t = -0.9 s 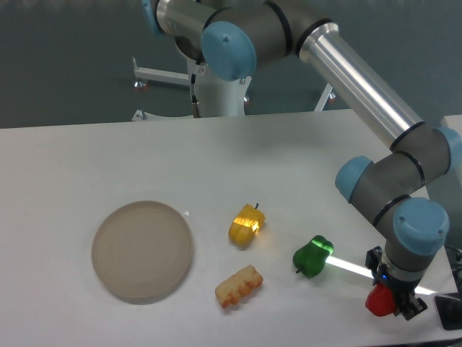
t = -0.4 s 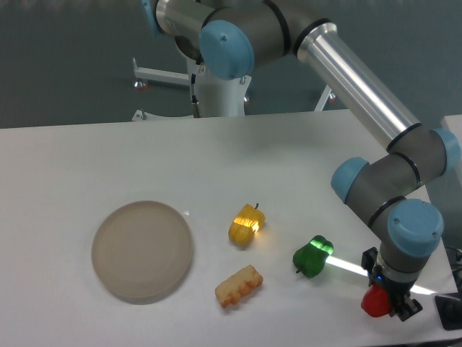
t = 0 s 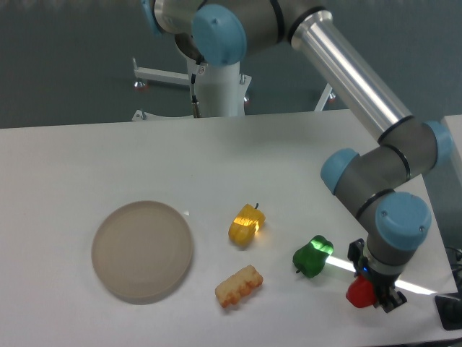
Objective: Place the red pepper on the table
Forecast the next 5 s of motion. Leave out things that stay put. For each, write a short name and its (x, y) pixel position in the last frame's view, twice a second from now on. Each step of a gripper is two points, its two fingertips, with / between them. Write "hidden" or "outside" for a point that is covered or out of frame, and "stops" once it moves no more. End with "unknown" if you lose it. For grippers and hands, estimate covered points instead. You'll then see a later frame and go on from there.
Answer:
red pepper: (365, 291) (333, 234) (313, 186) (301, 170) (301, 172) (305, 178) (306, 184) (307, 190) (306, 194) stops
gripper: (378, 303)/(362, 280) (341, 248)/(327, 226) (323, 198)/(312, 177) (305, 179)/(294, 159) (310, 184)/(299, 164) (312, 189)/(301, 169) (314, 198)/(303, 178) (314, 202)/(304, 183) (314, 205)/(303, 185) stops

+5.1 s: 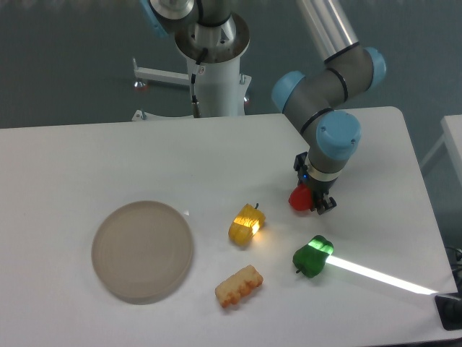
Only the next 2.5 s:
gripper: (314, 207)/(303, 187) (315, 209)/(303, 188) (315, 209)/(303, 187) (317, 211)/(302, 184) (324, 212)/(307, 182) (334, 208)/(316, 177)

